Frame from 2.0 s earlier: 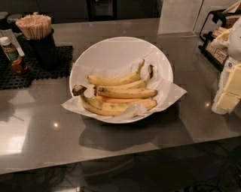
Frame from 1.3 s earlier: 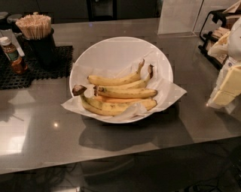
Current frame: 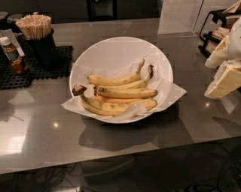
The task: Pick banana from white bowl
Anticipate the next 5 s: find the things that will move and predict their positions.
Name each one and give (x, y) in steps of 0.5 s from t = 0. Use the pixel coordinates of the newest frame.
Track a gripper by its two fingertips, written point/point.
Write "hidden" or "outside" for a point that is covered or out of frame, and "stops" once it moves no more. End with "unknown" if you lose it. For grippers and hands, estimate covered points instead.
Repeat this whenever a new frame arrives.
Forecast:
robot gripper: (207, 65)/(207, 96) (206, 49)/(214, 108) (183, 38)/(202, 104) (154, 34)/(181, 98) (131, 38)/(157, 99) (115, 42)/(139, 99) (112, 45)/(133, 99) (111, 58)/(124, 91) (113, 71)/(117, 79) (109, 65)/(117, 86) (107, 57)/(120, 94)

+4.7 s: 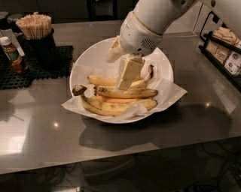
robot gripper: (107, 61)/(119, 91) (107, 55)/(121, 95) (106, 56)/(120, 98) (106, 61)/(117, 101) (105, 65)/(114, 102) (105, 69)/(112, 101) (104, 72)/(109, 100) (100, 75)/(105, 100) (102, 79)/(105, 98) (105, 81)/(106, 98) (107, 79)/(109, 100)

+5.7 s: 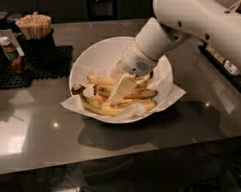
yellow banana: (125, 93) (125, 93) (125, 93) (124, 95) (123, 96) (127, 92) (131, 84) (136, 75) (140, 65) (134, 52) (126, 41)
robot gripper: (111, 76)/(113, 103) (111, 78)/(111, 102) (108, 80)/(108, 102) (107, 84)/(106, 103) (106, 85)/(106, 104) (108, 82)/(109, 96) (112, 72)/(113, 85) (116, 58)/(117, 71) (119, 44)/(121, 58) (111, 29)/(114, 48) (101, 19)/(105, 41)

